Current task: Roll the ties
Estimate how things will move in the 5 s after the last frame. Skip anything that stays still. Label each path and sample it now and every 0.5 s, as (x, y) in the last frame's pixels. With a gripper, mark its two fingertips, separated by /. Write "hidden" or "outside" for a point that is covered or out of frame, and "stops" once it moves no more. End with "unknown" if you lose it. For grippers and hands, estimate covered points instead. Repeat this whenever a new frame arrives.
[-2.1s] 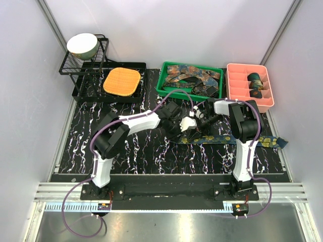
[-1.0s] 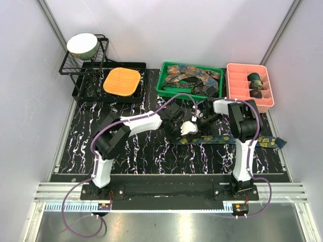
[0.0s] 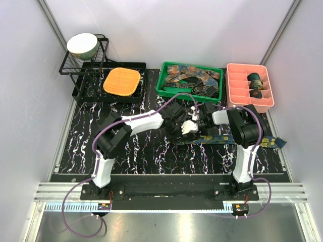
left gripper: (174, 144)/(181, 139) (174, 143)/(181, 139) (170, 145)/(174, 137) (173, 145)/(175, 137) (177, 142)/(179, 137) (179, 141)/(181, 136) (178, 140)/(181, 135) (177, 138)/(180, 134) (176, 139)/(181, 135) stops
right gripper: (187, 133)/(192, 138) (187, 133)/(192, 137) (182, 136)/(186, 139) (180, 137)/(184, 139) (183, 137)/(187, 139) (189, 135)/(193, 138) (188, 137)/(191, 139) (187, 136)/(191, 138) (188, 136)/(191, 137) (188, 134)/(192, 136) (189, 130)/(194, 134)

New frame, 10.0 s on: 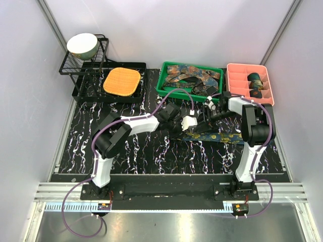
left gripper: (178, 139)/(184, 135) (178, 139)/(184, 135) (175, 142)/(183, 135) (171, 144)/(179, 136) (176, 145)/(184, 138) (176, 145)/(185, 139) (168, 144)/(176, 136) (172, 144)/(179, 137) (174, 143)/(181, 136) (177, 141)/(182, 135) (181, 140)/(186, 134)
right gripper: (195, 127)/(199, 133) (192, 127)/(196, 132) (188, 135)/(192, 137) stops

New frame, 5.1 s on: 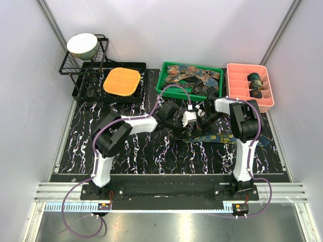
blue tie with yellow flowers: (226, 138) (226, 138) (227, 138) (230, 137) (231, 137) (231, 137) (231, 137) (230, 137) (228, 136) (223, 136) (219, 131)
left gripper: (181, 140)/(187, 134) (182, 140)/(187, 134) (183, 140)/(189, 135) (184, 139)/(191, 135) (185, 139)/(192, 135) (186, 139)/(193, 135) (186, 139)/(193, 135) (187, 139)/(193, 135) (186, 140)/(190, 134) (181, 141)/(185, 136) (176, 142)/(182, 136)
right gripper: (189, 136)/(192, 138) (189, 136)/(193, 138) (190, 136)/(193, 138) (195, 133)/(199, 135) (203, 125)/(206, 130) (203, 125)/(207, 130) (203, 125)/(207, 130) (198, 130)/(202, 133) (193, 133)/(197, 135) (188, 134)/(193, 136) (186, 132)/(190, 135)

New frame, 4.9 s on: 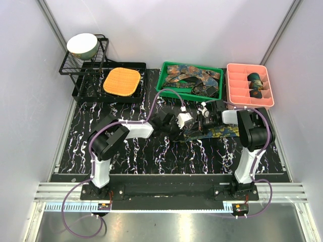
left gripper: (177, 142)/(183, 136) (173, 142)/(179, 136) (172, 143)/(177, 135) (173, 144)/(176, 135) (175, 143)/(179, 135) (179, 141)/(184, 135) (182, 139)/(189, 135) stops
right gripper: (186, 132)/(190, 135) (184, 132)/(188, 135) (184, 134)/(188, 136) (185, 135)/(189, 137) (185, 135)/(189, 137) (189, 133)/(193, 135) (201, 125)/(205, 130) (201, 125)/(205, 130) (198, 126)/(202, 131) (195, 131)/(199, 134) (196, 132)/(200, 134)

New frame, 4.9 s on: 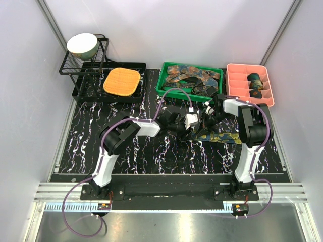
blue tie with yellow flowers: (223, 138) (221, 134) (220, 132) (220, 132) (219, 132) (219, 132) stops
left gripper: (185, 141)/(191, 136) (182, 138)/(189, 134) (180, 137)/(188, 132) (181, 138)/(188, 133) (181, 138)/(188, 133) (180, 138)/(187, 133) (179, 138)/(186, 133) (178, 138)/(185, 133) (176, 139)/(185, 134) stops
right gripper: (195, 134)/(199, 136) (197, 127)/(201, 130) (200, 121)/(204, 126) (199, 122)/(203, 127) (198, 124)/(202, 128) (196, 129)/(200, 132) (193, 133)/(197, 135) (192, 134)/(196, 136) (193, 133)/(197, 135) (193, 132)/(197, 134) (193, 128)/(197, 134)

